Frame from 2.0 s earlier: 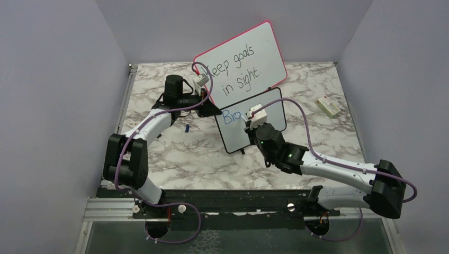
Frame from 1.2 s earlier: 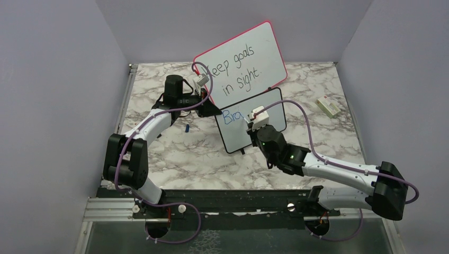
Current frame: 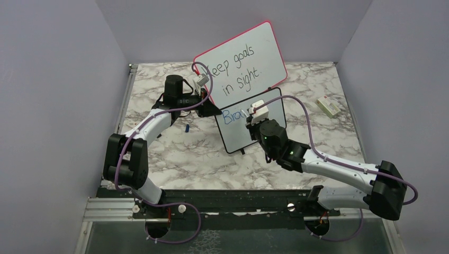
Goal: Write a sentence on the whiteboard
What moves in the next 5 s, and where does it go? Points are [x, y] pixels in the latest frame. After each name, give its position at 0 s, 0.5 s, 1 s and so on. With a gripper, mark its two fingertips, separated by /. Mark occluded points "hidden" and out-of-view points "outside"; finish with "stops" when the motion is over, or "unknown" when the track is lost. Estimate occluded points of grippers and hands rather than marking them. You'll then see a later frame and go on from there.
white marker with blue ink: [249, 118] [252, 122] [252, 122] [254, 119] [256, 116] [257, 116] [256, 118] [258, 116] stops
robot's right gripper: [249, 119]/[250, 118] [252, 124]/[254, 123] [253, 123]/[254, 123] [254, 118]/[255, 118] [254, 115]/[256, 115] [257, 118]/[259, 117] [255, 119]/[257, 118] [258, 118]/[260, 117] stops

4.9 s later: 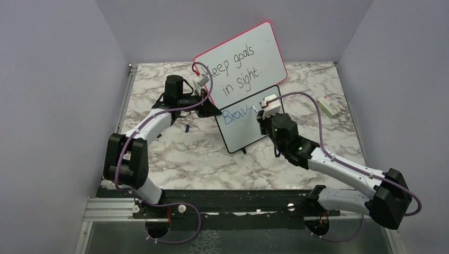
white marker with blue ink: [260, 114] [259, 114] [257, 115] [257, 118] [258, 119] [261, 119] [264, 118] [263, 118] [264, 119] [268, 121] [266, 122]
robot's right gripper: [258, 115]/[260, 114] [256, 115]/[258, 114] [256, 115]/[257, 114] [255, 119]/[257, 118] [259, 122]/[260, 121] [261, 121]/[263, 121] [264, 119]/[266, 118] [262, 119]/[264, 118] [263, 120]/[265, 119] [268, 121]/[270, 121] [266, 123]/[268, 122]

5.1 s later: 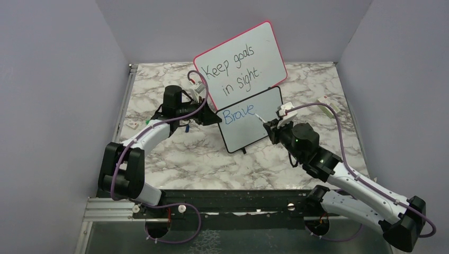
white marker with blue ink: [266, 122] [260, 126] [250, 135] [243, 139] [236, 138] stops
robot's right gripper: [265, 123]/[267, 122] [259, 126]/[260, 125] [247, 137]/[249, 136] [240, 141]/[242, 139] [236, 139]/[237, 138] [235, 139]/[237, 137] [235, 140]/[237, 139] stops

